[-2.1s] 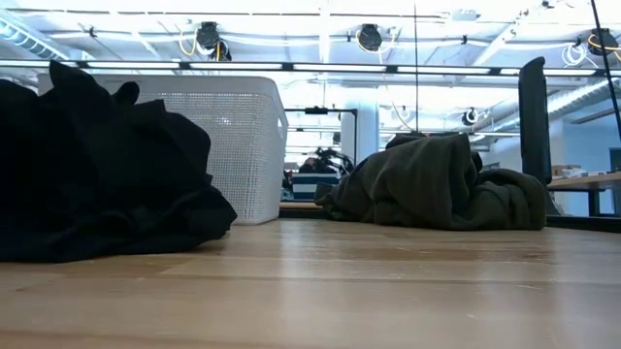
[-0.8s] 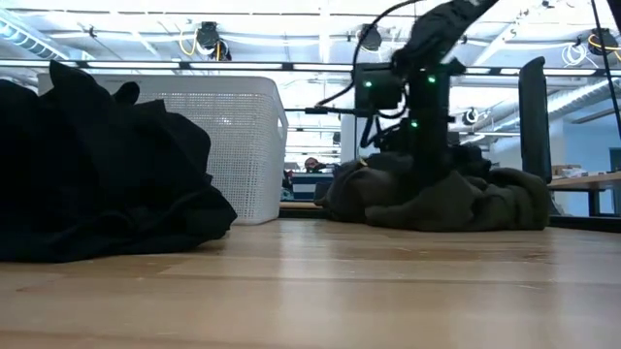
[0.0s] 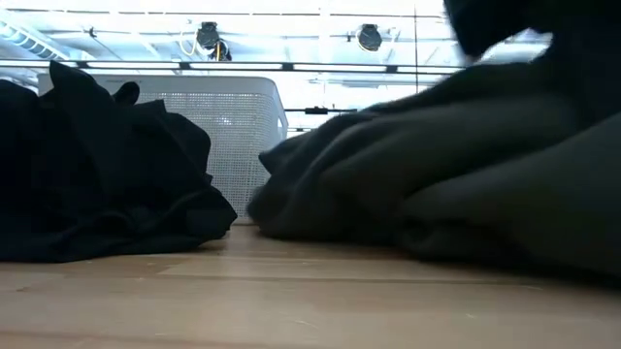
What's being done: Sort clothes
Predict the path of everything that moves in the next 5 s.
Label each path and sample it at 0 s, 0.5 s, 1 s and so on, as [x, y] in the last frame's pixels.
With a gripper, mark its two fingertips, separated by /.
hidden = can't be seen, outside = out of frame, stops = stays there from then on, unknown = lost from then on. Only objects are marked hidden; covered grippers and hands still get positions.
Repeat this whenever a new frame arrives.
olive-gray sweatshirt: [471, 176] [462, 152] [461, 156] [461, 160] [461, 160] [461, 160] [461, 160] [468, 142] [475, 134] stops
right gripper: [568, 141]/[582, 141] outside outside outside [351, 91]/[399, 89] [323, 137]/[356, 142] [348, 113]/[361, 116] outside outside outside outside

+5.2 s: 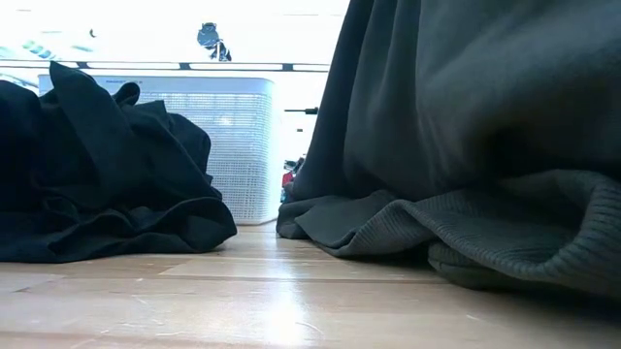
olive-gray sweatshirt: [474, 134] [474, 134] [474, 134] [475, 134] [425, 133] [375, 132] [333, 134] [322, 149] [310, 165] [304, 177] [299, 177]

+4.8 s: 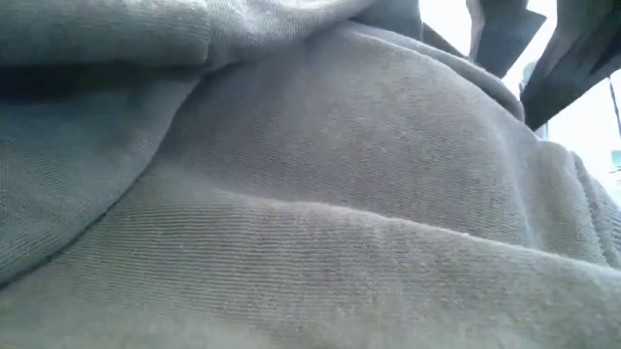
olive-gray sweatshirt: [301, 184] [297, 165] [294, 146] [287, 130] [279, 129] [310, 145] [310, 156] [310, 157] [310, 158] [310, 159] [318, 171]
left gripper: [468, 74]/[481, 87] outside outside outside outside outside [451, 21]/[441, 26] [463, 16]/[453, 21] [473, 14]/[461, 19] [478, 13]/[467, 18] [333, 72]/[342, 69]

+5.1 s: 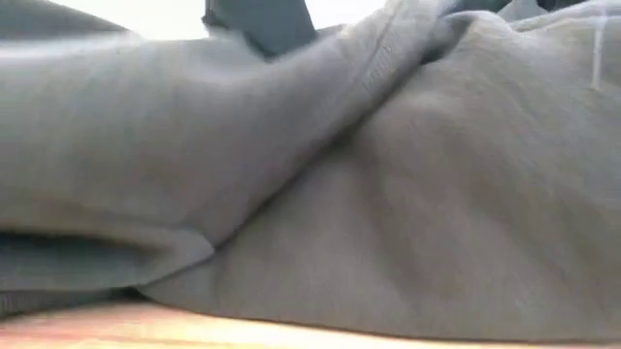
olive-gray sweatshirt: [320, 174] [309, 161] [298, 148] [277, 159] [262, 170] [261, 169] [269, 163] [313, 143] [358, 123] [398, 109] [368, 110]

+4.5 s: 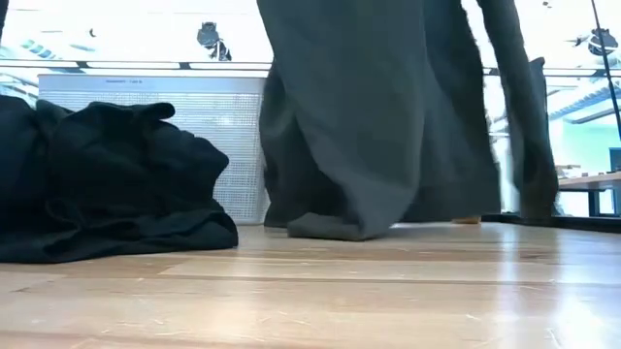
olive-gray sweatshirt: [398, 109] [368, 110] [330, 115] [320, 142] [326, 180] [320, 204] [320, 204] [320, 204] [320, 204] [320, 204] [327, 198]
left gripper: outside outside outside outside outside [272, 111]/[281, 108] [290, 64]/[298, 60] [296, 44]/[304, 39] [298, 49]/[308, 41] [297, 45]/[308, 36] outside
right gripper: outside outside outside outside outside [486, 137]/[500, 141] [477, 136]/[493, 140] [521, 132]/[541, 136] outside outside outside

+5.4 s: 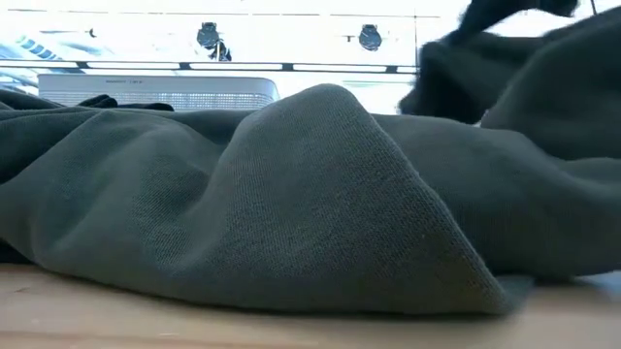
olive-gray sweatshirt: [335, 192] [335, 186] [335, 189] [340, 186] [340, 186] [340, 186] [340, 186] [340, 186] [340, 186] [331, 191] [366, 197]
right gripper: [439, 58]/[448, 63] [279, 102]/[289, 107] [282, 126]/[297, 137] [290, 60]/[307, 79] [294, 47]/[312, 69] [298, 34]/[318, 60] [302, 21]/[323, 50] [307, 43]/[396, 54] [295, 78]/[412, 80] [283, 151]/[354, 156] [329, 210]/[359, 217]

